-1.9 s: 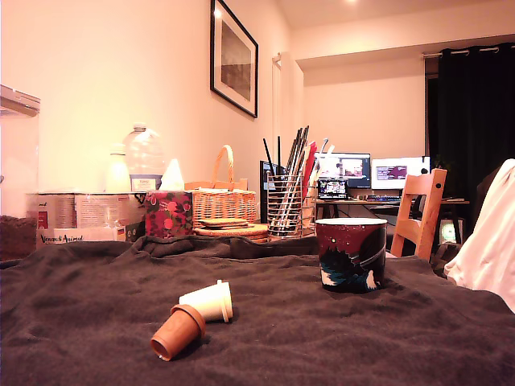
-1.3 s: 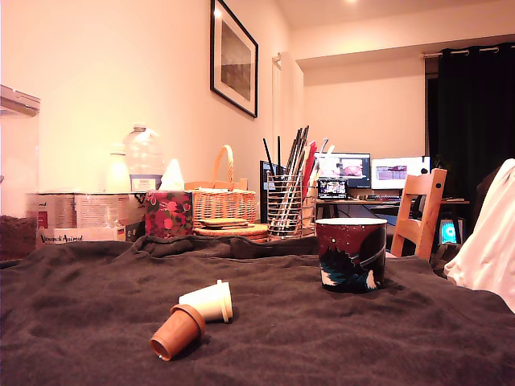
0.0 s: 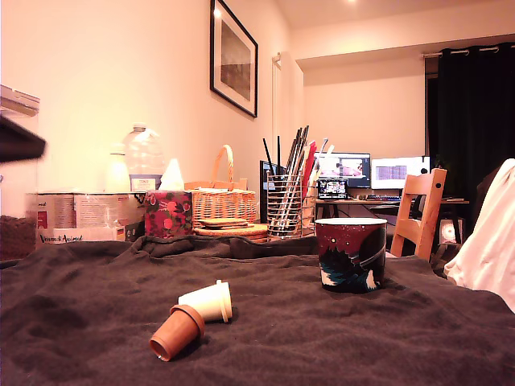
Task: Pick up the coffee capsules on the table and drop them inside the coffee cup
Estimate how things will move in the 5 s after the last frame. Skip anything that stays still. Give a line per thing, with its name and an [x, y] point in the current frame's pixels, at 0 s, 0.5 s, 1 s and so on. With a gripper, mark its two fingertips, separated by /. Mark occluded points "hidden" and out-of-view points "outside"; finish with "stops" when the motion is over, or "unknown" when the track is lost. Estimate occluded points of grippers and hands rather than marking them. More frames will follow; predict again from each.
brown coffee capsule: [178, 332] [178, 332] [178, 332] [178, 332] [178, 332] [178, 332] [177, 332] [176, 333] [175, 333] [193, 316] [209, 280]
gripper: [40, 150]/[40, 149] [58, 168]/[77, 147] [76, 202]/[115, 174] [89, 244]/[133, 225] [120, 277]/[167, 264] [151, 309]/[204, 302] [168, 333]/[217, 330] [177, 338]/[208, 337] [178, 339]/[204, 339] [195, 328]/[218, 326] [205, 303]/[228, 300]

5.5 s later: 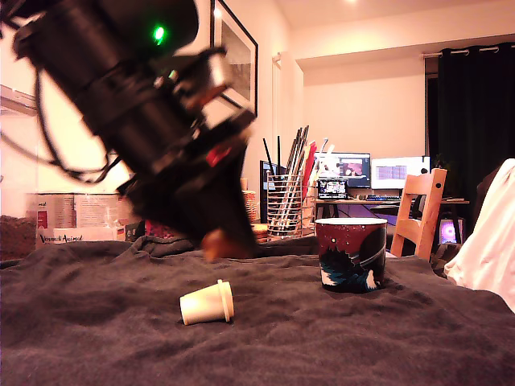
brown coffee capsule: [224, 240] [246, 174] [264, 114] [270, 90] [282, 88] [305, 99] [325, 131] [337, 178] [346, 195] [348, 197] hidden
gripper: [229, 254]/[251, 250] [256, 182]/[275, 176] [266, 119]/[284, 111] [269, 85]/[287, 78] [276, 83]/[293, 75] [309, 97]/[325, 90] [329, 142]/[345, 134] [339, 181]/[355, 173] [351, 207]/[368, 200] [352, 203]/[370, 197] [345, 210]/[372, 201]

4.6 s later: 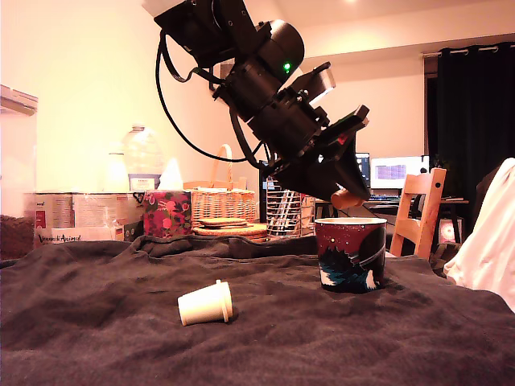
gripper: [351, 205]/[369, 198] [345, 210]/[372, 201] [356, 193]/[361, 191] [345, 147]/[346, 147] [340, 131]/[341, 130] [314, 126]/[314, 126] [259, 129]/[259, 129] [210, 148]/[210, 148] [164, 208]/[164, 208] [156, 228]/[156, 228] [150, 234]/[159, 230]

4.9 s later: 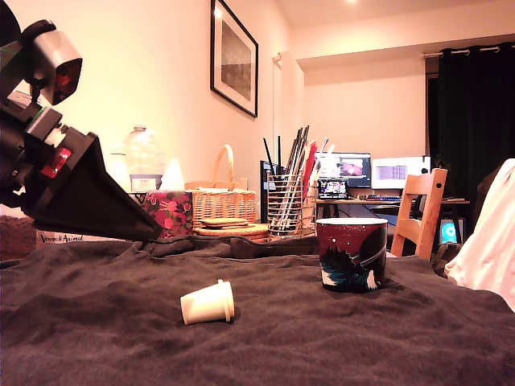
white coffee capsule: [208, 303] [208, 303] [208, 303] [208, 303] [208, 303] [213, 298] [218, 292] [223, 286] [251, 177] [262, 153] [285, 133]
gripper: [151, 234]/[156, 231] [146, 233]/[165, 226] [165, 218]/[183, 217] [181, 246]/[198, 247] [207, 266]/[225, 268] [204, 307]/[223, 310] [201, 317]/[210, 319] [213, 301]/[222, 302] [246, 191]/[255, 187] [255, 162]/[264, 157] [275, 149]/[286, 144]

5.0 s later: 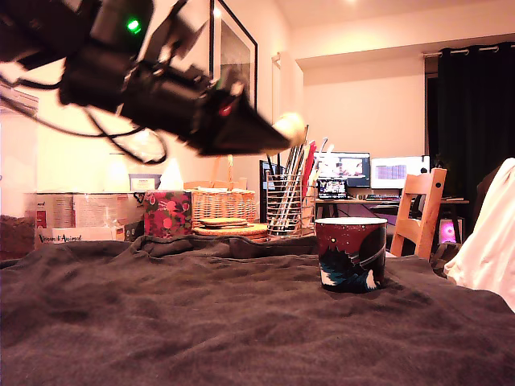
white coffee capsule: [285, 133] [318, 112] [336, 137] [342, 174] [345, 196] hidden hidden hidden hidden hidden hidden
gripper: [275, 149]/[286, 144] [312, 127]/[323, 120] [333, 151]/[344, 145] [345, 198]/[358, 192] [338, 210]/[351, 205] [333, 217]/[348, 210] [329, 218]/[352, 208] [338, 213]/[345, 210] [331, 144]/[331, 144] [296, 140]/[296, 140] [263, 142]/[263, 142]

